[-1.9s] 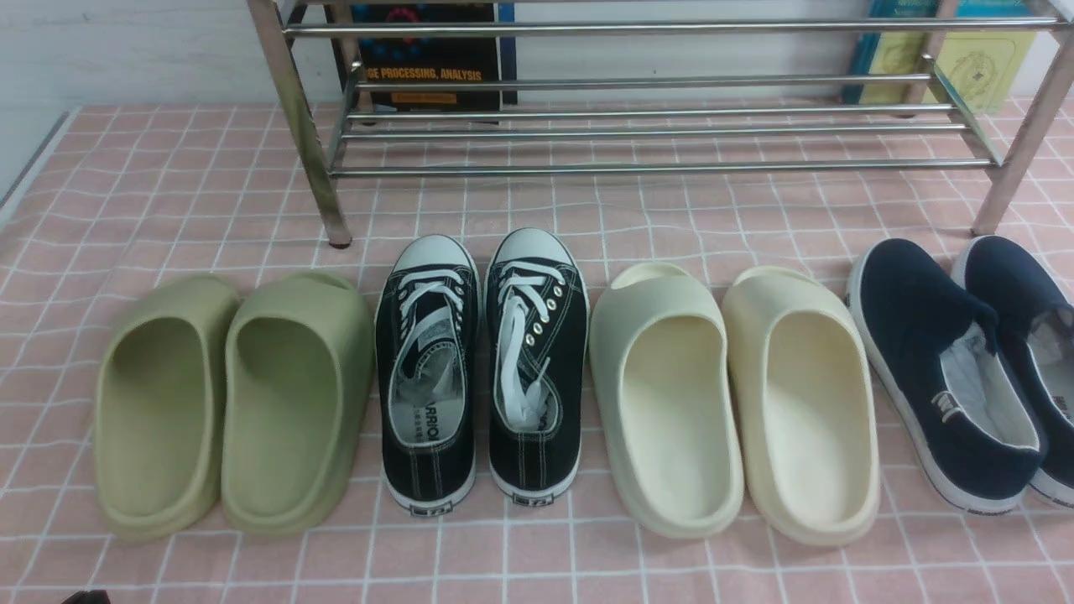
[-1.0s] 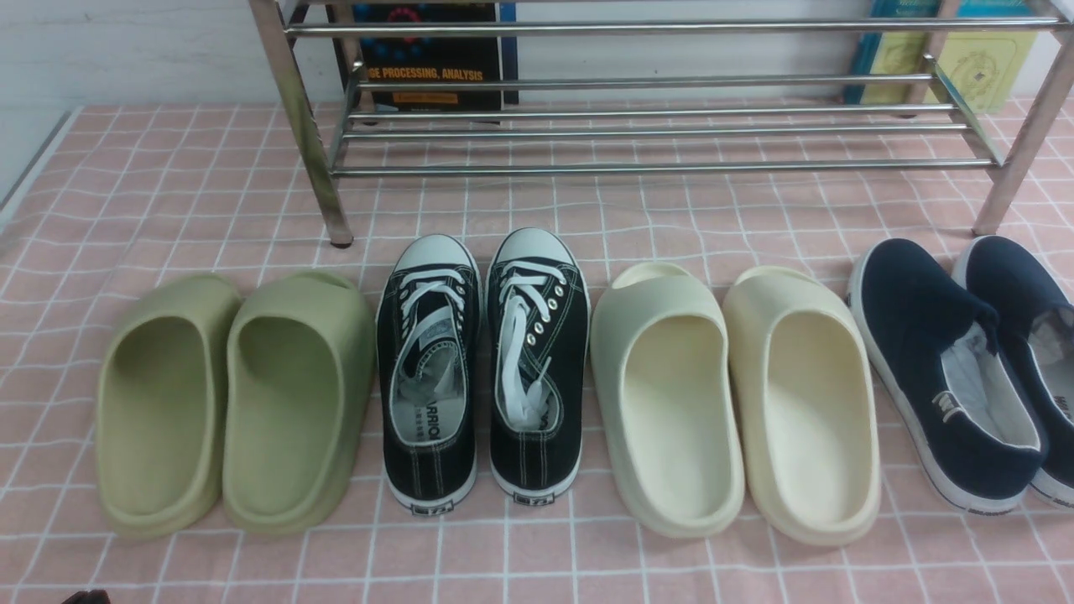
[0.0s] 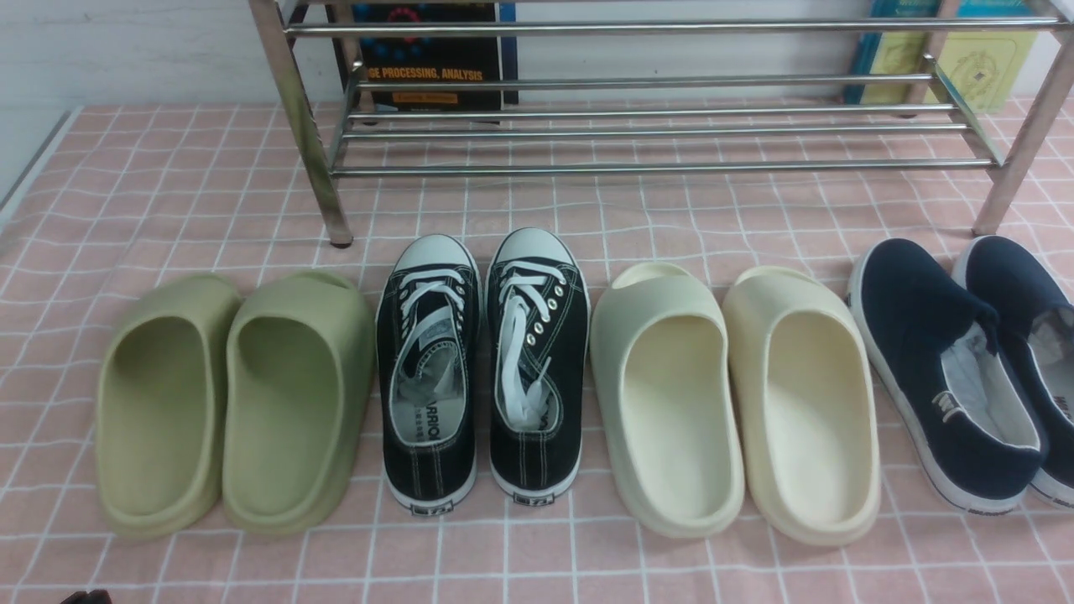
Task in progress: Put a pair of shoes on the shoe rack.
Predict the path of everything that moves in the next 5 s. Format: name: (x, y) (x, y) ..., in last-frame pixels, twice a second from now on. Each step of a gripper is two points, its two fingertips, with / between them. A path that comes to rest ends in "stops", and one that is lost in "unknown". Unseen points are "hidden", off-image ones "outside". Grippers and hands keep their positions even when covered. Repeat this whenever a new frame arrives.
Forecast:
navy canvas shoe: (946, 372) (946, 372) (946, 372) (946, 372) (946, 372) (946, 372) (951, 366) (961, 319) (882, 194) (821, 128) (804, 120)
robot's right gripper: outside outside outside outside (1004, 305)/(1015, 303) (941, 390)/(1006, 376) (938, 438)/(945, 436) (966, 382)/(972, 380) (878, 229)/(883, 228) (806, 180)/(811, 179) (783, 174)/(789, 172)

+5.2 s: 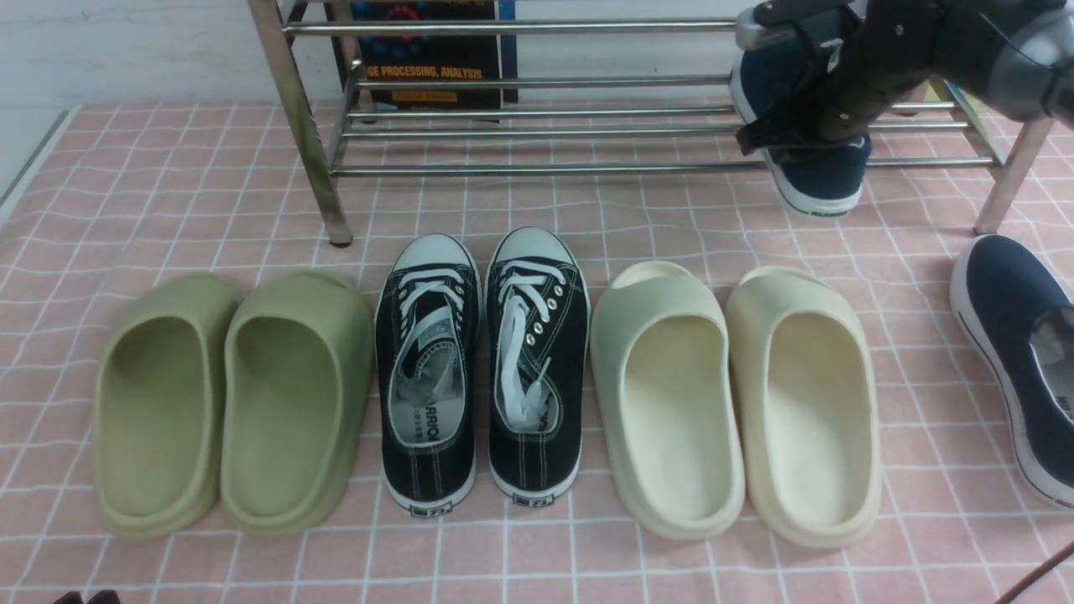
navy canvas shoe: (1029, 362) (1029, 362) (1029, 362) (1029, 362) (1029, 362) (1029, 362) (1028, 334) (1027, 263) (953, 138) (917, 111) (905, 114)
robot's right gripper: (773, 157)/(793, 150) (836, 43)/(880, 29) (860, 248)/(860, 248) (828, 190)/(829, 190) (839, 201)/(864, 196) (1035, 318)/outside (1025, 387)/(1045, 385) (1059, 281)/(1065, 280) (956, 139)/(961, 137) (898, 112)/(902, 111) (888, 94)/(919, 80)

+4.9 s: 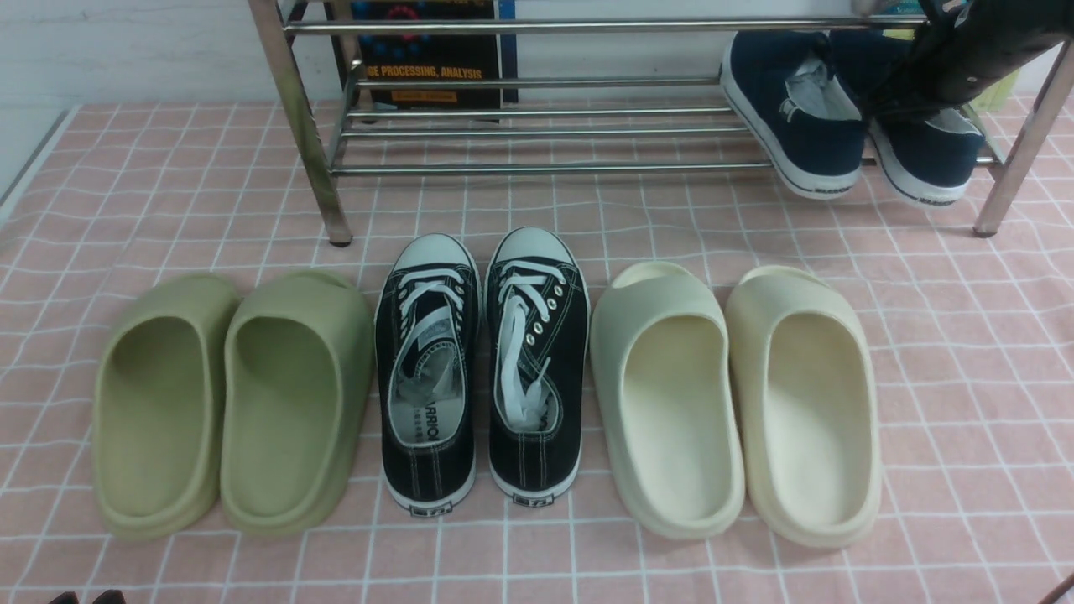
navy canvas shoe: (906, 114) (898, 116) (898, 116) (893, 114) (889, 111) stops
robot's right gripper: (885, 108)/(906, 99) (1028, 139)/(1034, 138) (941, 243)/(941, 243) (927, 190)/(929, 189) (988, 113)/(989, 112) outside outside outside outside outside outside

